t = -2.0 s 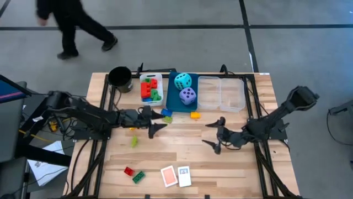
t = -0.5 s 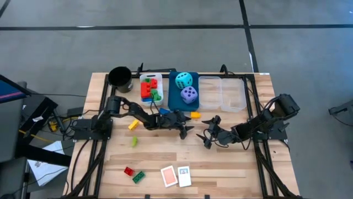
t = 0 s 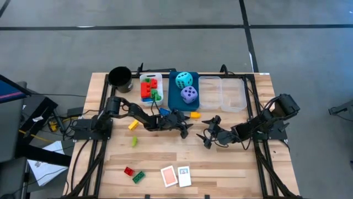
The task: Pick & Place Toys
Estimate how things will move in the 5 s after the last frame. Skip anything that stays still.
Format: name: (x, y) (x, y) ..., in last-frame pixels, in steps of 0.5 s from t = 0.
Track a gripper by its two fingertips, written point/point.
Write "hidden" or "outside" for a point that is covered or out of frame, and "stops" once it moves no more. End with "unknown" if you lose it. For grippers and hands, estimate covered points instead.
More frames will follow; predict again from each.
small yellow brick: (195, 115) (195, 115) (195, 115) (195, 115) (195, 115) (196, 116) (199, 120) stops
robot's left gripper: (190, 117)/(193, 123) (192, 121)/(194, 127) (188, 118)/(191, 122) (189, 116)/(192, 120) (192, 114)/(195, 118) (191, 115)/(194, 119) (192, 126)/(193, 129) (192, 130)/(193, 132) (192, 137)/(193, 139) stops
robot's right gripper: (196, 133)/(202, 122) (196, 133)/(202, 122) (196, 133)/(202, 122) (196, 133)/(202, 122) (196, 133)/(202, 122) (196, 133)/(202, 122) (196, 133)/(202, 122) (196, 134)/(201, 123) (195, 138)/(199, 127) (202, 127)/(210, 117) (201, 132)/(206, 120)

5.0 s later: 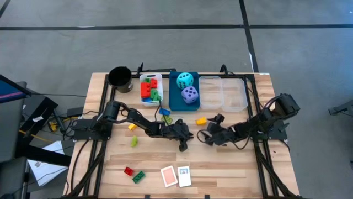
small yellow brick: (201, 121) (200, 123) (199, 123) (199, 120) (199, 121) (198, 121) (201, 118) (202, 106) (197, 105) (187, 122) (179, 131)
robot's left gripper: (192, 137)/(193, 139) (192, 136)/(193, 139) (192, 136)/(193, 139) (192, 136)/(193, 139) (192, 136)/(193, 139) (192, 136)/(193, 139) (192, 137)/(192, 140) (186, 138)/(186, 141) (162, 124)/(162, 125) (159, 119)/(159, 120) (163, 122)/(165, 126)
robot's right gripper: (201, 132)/(206, 120) (200, 141)/(203, 128) (200, 130)/(207, 120) (198, 125)/(206, 116) (199, 122)/(205, 115) (200, 123)/(202, 120) (199, 122)/(201, 118) (205, 106)/(207, 103) (197, 107)/(199, 103) (190, 124)/(190, 119) (180, 133)/(180, 128)

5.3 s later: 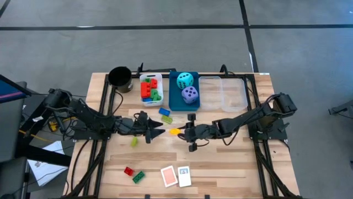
small yellow brick: (175, 132) (174, 130) (174, 129) (173, 129) (172, 128) (171, 126) (170, 122) (163, 108) (154, 91) (158, 95) (160, 100)
white plastic bin of bricks: (151, 90) (151, 90) (151, 90) (151, 90) (151, 90) (151, 90) (151, 90) (151, 90) (151, 90) (152, 93) (153, 99)
blue brick: (164, 112) (164, 112) (164, 112) (164, 112) (164, 112) (164, 112) (164, 112) (164, 112) (164, 112) (165, 114) (167, 119)
robot's left gripper: (163, 124)/(165, 130) (166, 126)/(169, 132) (172, 127)/(174, 133) (172, 127)/(174, 133) (172, 125)/(174, 131) (173, 126)/(174, 129) (172, 126)/(173, 129) (161, 101)/(165, 104) (149, 90)/(154, 93) (162, 105)/(167, 111) (164, 111)/(167, 119)
robot's right gripper: (177, 134)/(177, 129) (176, 132)/(176, 128) (176, 131)/(177, 127) (175, 131)/(175, 127) (174, 132)/(175, 127) (174, 131)/(175, 127) (174, 135)/(175, 126) (178, 133)/(181, 123) (180, 140)/(183, 129) (181, 141)/(184, 131) (183, 142)/(186, 132)

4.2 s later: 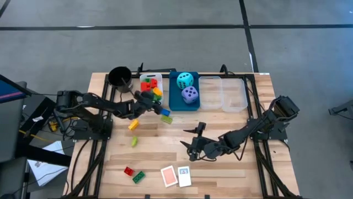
small yellow brick: (157, 92) (159, 97) (161, 102) (156, 95) (155, 94) (157, 93) (159, 92) (154, 95) (152, 95) (154, 93) (157, 93)
white plastic bin of bricks: (151, 90) (152, 95) (154, 101) (148, 95) (147, 93) (150, 93) (152, 92) (148, 94) (147, 94) (148, 92) (151, 92)
blue brick: (164, 112) (166, 116) (168, 121) stops
lime green brick: (167, 119) (168, 124) (169, 128) stops
robot's left gripper: (153, 94)/(159, 98) (165, 114)/(168, 121) (159, 107)/(163, 114) (151, 100)/(155, 107) (155, 105)/(155, 109) (155, 107)/(154, 107) (156, 109)/(156, 109) (154, 107)/(154, 107) (151, 108)/(151, 108) (153, 107)/(153, 107) (156, 103)/(156, 105)

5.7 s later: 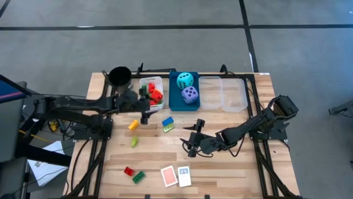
long yellow brick: (133, 125) (133, 125) (134, 125) (134, 125) (135, 125) (142, 128) (153, 139) (158, 142) (165, 148) (168, 151) (169, 150)
robot's left gripper: (159, 101)/(159, 111) (135, 117)/(138, 125) (128, 125)/(133, 131) (129, 129)/(134, 134) (130, 128)/(132, 130) (140, 132)/(141, 134) (152, 144)/(151, 146) (155, 147)/(155, 149) (164, 155)/(163, 157) stops
robot's right gripper: (180, 138)/(183, 128) (180, 138)/(183, 128) (180, 138)/(183, 128) (180, 138)/(183, 128) (180, 138)/(183, 128) (180, 139)/(183, 129) (179, 159)/(176, 148) (173, 152)/(171, 141) (174, 153)/(171, 142) stops

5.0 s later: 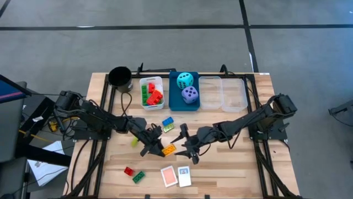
long yellow brick: (169, 150) (169, 150) (169, 151) (170, 152) (171, 149) (187, 133) (219, 105) (234, 94) (236, 95) (235, 97) (234, 98)
robot's left gripper: (166, 154)/(165, 156) (167, 154)/(166, 156) (167, 154)/(166, 156) (167, 154)/(166, 157) (169, 150)/(167, 154) (164, 142)/(160, 144) (173, 123)/(170, 128) (174, 123)/(170, 130) (179, 118)/(177, 126) (177, 118)/(178, 127) (164, 124)/(166, 131)
robot's right gripper: (174, 154)/(171, 143) (173, 157)/(170, 146) (173, 157)/(170, 147) (172, 155)/(170, 149) (173, 155)/(171, 149) (184, 136)/(184, 130) (224, 100)/(228, 96) (232, 95)/(238, 92) (234, 95)/(241, 93) (212, 103)/(218, 97) (194, 131)/(195, 122)

